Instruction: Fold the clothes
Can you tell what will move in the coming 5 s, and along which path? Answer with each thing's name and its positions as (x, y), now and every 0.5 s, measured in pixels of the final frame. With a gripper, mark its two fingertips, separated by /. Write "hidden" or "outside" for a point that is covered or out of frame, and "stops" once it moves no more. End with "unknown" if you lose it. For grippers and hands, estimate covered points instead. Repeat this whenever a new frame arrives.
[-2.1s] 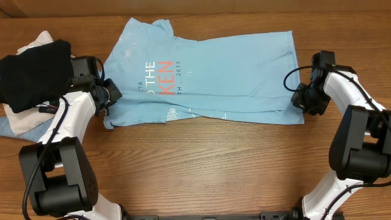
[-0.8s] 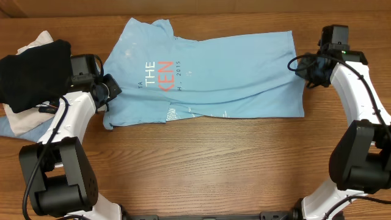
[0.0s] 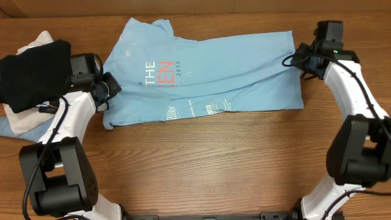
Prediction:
light blue printed t-shirt: (199, 75) (199, 75) (199, 75) (199, 75) (199, 75) (202, 81) (208, 90) stops
robot's left gripper: (110, 88)/(110, 88) (107, 93)/(115, 87) (112, 117)/(125, 107) (114, 118)/(130, 108) (108, 119)/(124, 109) (110, 131)/(126, 122) (108, 143)/(118, 138) (105, 149)/(116, 143) (102, 137)/(113, 130) (108, 132)/(113, 130) (95, 134)/(95, 134)
robot's right gripper: (300, 61)/(300, 61) (293, 77)/(303, 82) (295, 96)/(308, 103) (288, 102)/(302, 109) (291, 109)/(292, 110) (296, 121)/(296, 121) (310, 136)/(310, 136) stops

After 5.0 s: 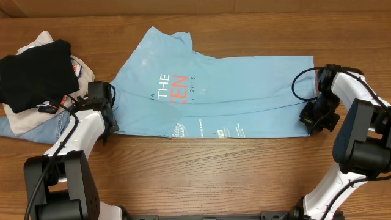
light blue printed t-shirt: (208, 93) (205, 105) stops
robot's left gripper: (95, 134)/(95, 134) (90, 152)/(90, 151) (83, 156)/(97, 149) (82, 129)/(101, 117) (106, 80)/(133, 74) (118, 48)/(143, 44) (129, 54)/(149, 52) (130, 59)/(149, 57) (131, 57)/(146, 55) (136, 62)/(136, 62) (130, 65)/(131, 65)
robot's right gripper: (311, 134)/(311, 134) (311, 144)/(312, 144) (310, 139)/(319, 143) (308, 123)/(320, 129) (292, 81)/(312, 91) (289, 79)/(309, 88) (289, 80)/(308, 89) (289, 80)/(308, 89) (289, 80)/(308, 89) (296, 66)/(316, 74) (296, 55)/(315, 60)

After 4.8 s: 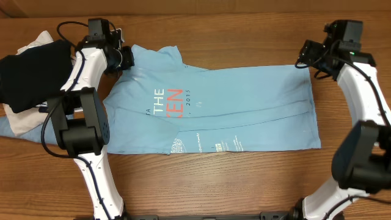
light blue printed t-shirt: (205, 107) (205, 107) (205, 107) (207, 107) (208, 111) (208, 120) (209, 128) stops
robot's left gripper: (130, 63)/(131, 63) (131, 67)/(131, 66) (131, 67)/(131, 67) (130, 64)/(130, 64) (116, 70)/(116, 70) (117, 97)/(118, 97) (117, 115)/(117, 115) (122, 122)/(122, 122) (126, 119)/(126, 119) (122, 127)/(123, 127) (118, 131)/(119, 131)
robot's right gripper: (300, 52)/(321, 59) (292, 61)/(310, 66) (299, 65)/(306, 67) (305, 68)/(306, 68) (319, 88)/(320, 89) (321, 101)/(323, 102) (318, 111)/(322, 113) (310, 115)/(316, 118) (306, 117)/(311, 119) (313, 133)/(313, 133) (316, 133)/(316, 133)

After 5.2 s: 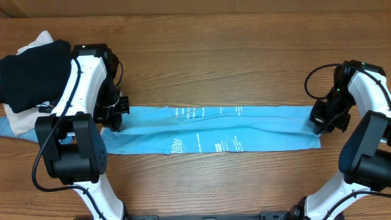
light blue printed t-shirt: (209, 130) (209, 130) (209, 130) (209, 129) (208, 124) (205, 118) (205, 118) (205, 118) (214, 115) (217, 114) (213, 113)
robot's left gripper: (117, 131)/(119, 131) (120, 141)/(121, 141) (115, 134)/(121, 132) (116, 131)/(123, 129) (121, 136)/(128, 134) (120, 106)/(128, 103) (109, 114)/(131, 108) (110, 116)/(132, 110) (111, 117)/(133, 111) (113, 117)/(134, 111) (116, 117)/(138, 111)
robot's right gripper: (316, 134)/(316, 134) (317, 137)/(317, 137) (310, 131)/(324, 139) (307, 123)/(327, 133) (301, 123)/(318, 132) (300, 123)/(316, 132) (294, 123)/(307, 131) (300, 126)/(301, 126) (333, 107)/(334, 107) (262, 95)/(263, 95) (236, 104)/(236, 104)

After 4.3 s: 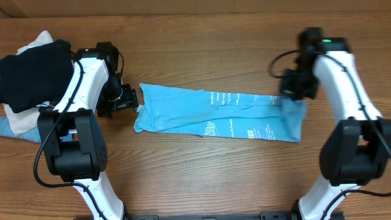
light blue printed t-shirt: (219, 114) (214, 113) (210, 113) (208, 113) (208, 113) (208, 114) (209, 115) (198, 114) (184, 113) (172, 112) (172, 111)
robot's left gripper: (113, 117)/(134, 111) (116, 117)/(137, 111) (116, 117)/(138, 111) (116, 117)/(138, 111) (127, 99)/(153, 97) (137, 105)/(160, 104) (155, 111)/(156, 111) (104, 97)/(104, 97) (143, 88)/(143, 88) (183, 99)/(185, 99) (179, 96)/(195, 99)
robot's right gripper: (286, 97)/(287, 97) (244, 103)/(244, 103) (223, 106)/(237, 106) (243, 104)/(258, 105) (276, 104)/(292, 107) (281, 104)/(297, 108) stops

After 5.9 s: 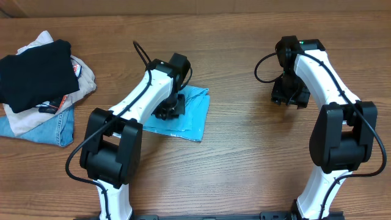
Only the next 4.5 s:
light blue printed t-shirt: (172, 111) (172, 111) (172, 111) (172, 111) (172, 117) (170, 126) (171, 126) (176, 122) (177, 119) (177, 119)
robot's left gripper: (165, 117)/(171, 117) (195, 131)/(199, 132) (175, 79)/(184, 82) (138, 63)/(150, 64) (140, 108)/(143, 108) (137, 129)/(139, 129) (134, 129)/(145, 129) (135, 124)/(150, 124) (133, 95)/(154, 93) (152, 86)/(174, 87)
robot's right gripper: (281, 105)/(298, 108) (281, 105)/(298, 108) (274, 105)/(291, 109) (227, 110)/(242, 112) (197, 120)/(211, 118) (203, 134)/(217, 132) (206, 123)/(220, 119) (224, 102)/(238, 98) (240, 106)/(256, 103) (236, 110)/(251, 108)

